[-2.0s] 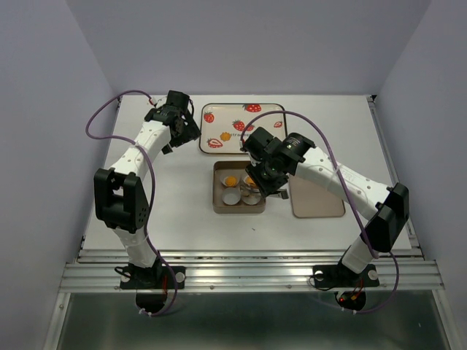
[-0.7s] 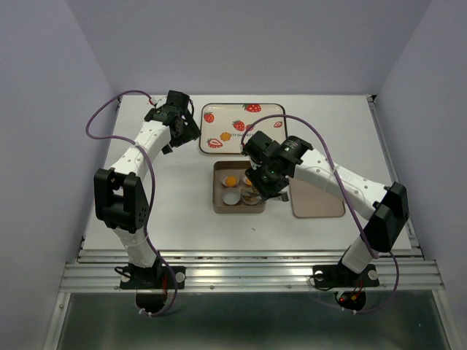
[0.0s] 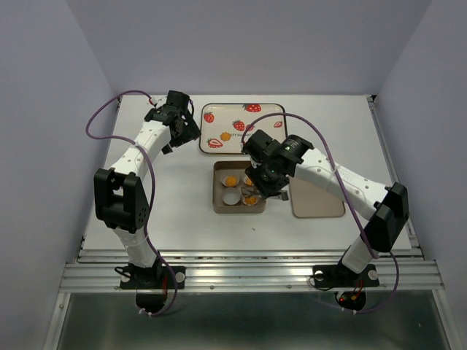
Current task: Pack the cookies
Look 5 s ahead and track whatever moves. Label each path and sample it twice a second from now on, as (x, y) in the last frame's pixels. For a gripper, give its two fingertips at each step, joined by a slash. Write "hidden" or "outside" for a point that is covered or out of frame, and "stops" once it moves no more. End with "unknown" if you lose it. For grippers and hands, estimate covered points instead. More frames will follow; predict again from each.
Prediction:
metal tongs: (264, 193) (259, 175) (246, 143) (240, 138) (237, 141) (238, 146) (236, 148) (237, 147) (239, 146) (241, 144) (245, 148)
robot's right gripper: (265, 197)/(274, 191) (260, 182)/(270, 177) (242, 141)/(253, 138) (239, 139)/(249, 136) (236, 142)/(246, 138) (238, 150)/(248, 144) (237, 152)/(247, 146) (238, 151)/(246, 147) (238, 147)/(246, 143) (242, 143)/(249, 139) (247, 149)/(253, 144)

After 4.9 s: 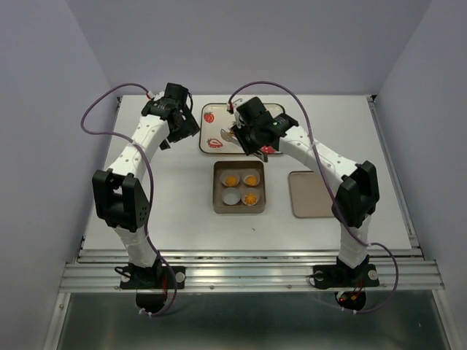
metal tongs: (244, 145) (250, 157) (255, 172) (257, 186) (256, 187) (254, 184) (253, 188) stops
orange cookie: (231, 133) (230, 149) (230, 168) (230, 185) (230, 187) (230, 183) (229, 186) (229, 187) (229, 190) stops
robot's left gripper: (171, 146)/(193, 135) (175, 140)/(196, 129) (179, 140)/(200, 129) (179, 144)/(200, 134) stops
robot's right gripper: (245, 148)/(252, 144) (252, 158)/(258, 153) (257, 178)/(262, 173) (257, 193)/(262, 188) (258, 192)/(263, 187) (255, 190)/(260, 184) (256, 196)/(261, 190) (253, 193)/(258, 188) (254, 197)/(259, 191) (253, 196)/(260, 189) (254, 198)/(262, 189)

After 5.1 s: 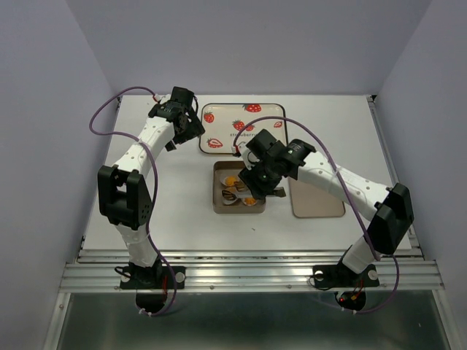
metal tongs: (253, 191) (251, 181) (251, 185) (253, 187) (274, 160) (323, 108) (322, 118) (318, 124) stops
robot's left gripper: (177, 147)/(198, 136) (177, 148)/(198, 137) (177, 148)/(199, 138) (177, 149)/(198, 139) (176, 148)/(197, 138) (174, 139)/(195, 128) (175, 146)/(196, 135) (174, 150)/(196, 139) (173, 143)/(195, 132) (174, 137)/(196, 127) (174, 148)/(196, 138)
robot's right gripper: (254, 198)/(262, 189) (250, 186)/(256, 181) (251, 190)/(254, 187) (252, 194)/(256, 191) (255, 171)/(259, 169) (322, 118)/(326, 118) (323, 125)/(328, 125) (314, 130)/(327, 130) (295, 132)/(314, 131) (290, 186)/(301, 185) (289, 195)/(295, 194)

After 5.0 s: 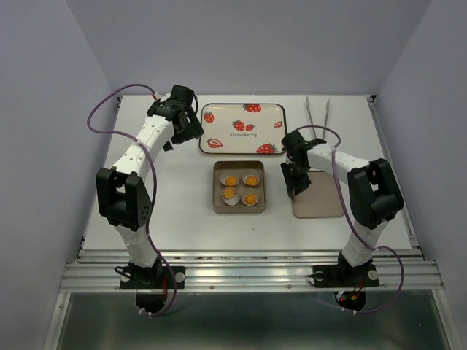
square brown lid: (317, 194) (314, 190) (298, 163) (250, 144) (241, 154) (240, 167) (235, 175) (228, 187) (231, 189) (242, 215) (248, 231)
robot's left gripper: (174, 148)/(196, 138) (175, 149)/(196, 139) (175, 139)/(197, 129) (173, 135)/(195, 124) (170, 141)/(192, 130) (169, 153)/(192, 143) (172, 156)/(195, 147) (173, 157)/(195, 148) (173, 157)/(195, 148) (177, 161)/(199, 152) (179, 162)/(202, 153)
robot's right gripper: (289, 195)/(295, 194) (289, 192)/(289, 192) (274, 162)/(274, 162) (241, 138)/(241, 138) (240, 138)/(240, 138) (242, 151)/(242, 151) (240, 160)/(240, 160) (242, 171)/(242, 172) (249, 181)/(249, 183) (258, 199)/(258, 202) (257, 191)/(257, 198)

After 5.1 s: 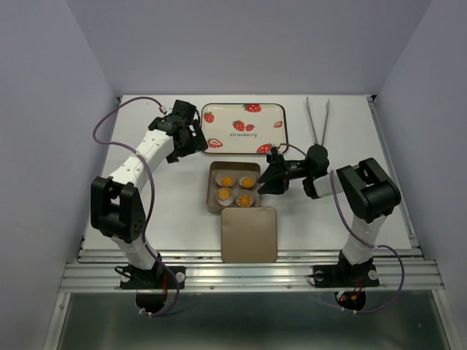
robot's left gripper: (180, 160)/(202, 151) (180, 148)/(203, 139) (169, 141)/(193, 132) (164, 134)/(187, 124) (156, 137)/(177, 123) (162, 148)/(184, 135) (175, 181)/(196, 171) (204, 221)/(219, 218) (211, 223)/(224, 219) (222, 235)/(232, 232) (222, 229)/(228, 227)
robot's right gripper: (258, 180)/(257, 191) (269, 110)/(265, 121) (304, 91)/(299, 101) (316, 83)/(311, 86) (312, 92)/(315, 91) (314, 114)/(337, 119) (313, 153)/(333, 162) (281, 207)/(296, 209) (263, 223)/(277, 222) (265, 224)/(271, 224) (265, 224)/(268, 224)

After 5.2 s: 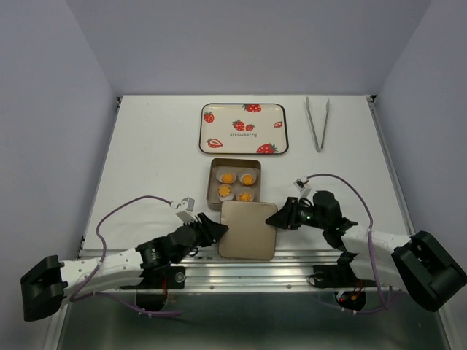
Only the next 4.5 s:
orange cookie: (244, 197) (244, 197) hidden (261, 188) (263, 188) (263, 188) (263, 188) hidden hidden hidden
square brown tin with paper cups: (234, 184) (234, 184) (241, 181) (251, 176) (252, 176) (252, 176) (253, 176) (255, 177) stops
square brown lid: (248, 230) (240, 213) (231, 197) (227, 189) (237, 177) (245, 168) (249, 166) (252, 172) (256, 174) (259, 173)
robot's left gripper: (221, 226)/(227, 225) (210, 212)/(218, 210) (200, 180)/(210, 177) (204, 170)/(214, 167) (196, 167)/(207, 164) (195, 169)/(207, 165) (199, 171)/(214, 167) (209, 171)/(226, 167) (219, 167)/(235, 164) (229, 166)/(242, 164)
robot's right gripper: (265, 222)/(268, 221) (256, 199)/(259, 199) (249, 182)/(250, 182) (244, 173)/(246, 174) (246, 161)/(246, 162) (255, 147)/(255, 148) (264, 149)/(264, 150) (270, 154)/(270, 156) (275, 159)/(275, 160) (278, 159)/(277, 164)

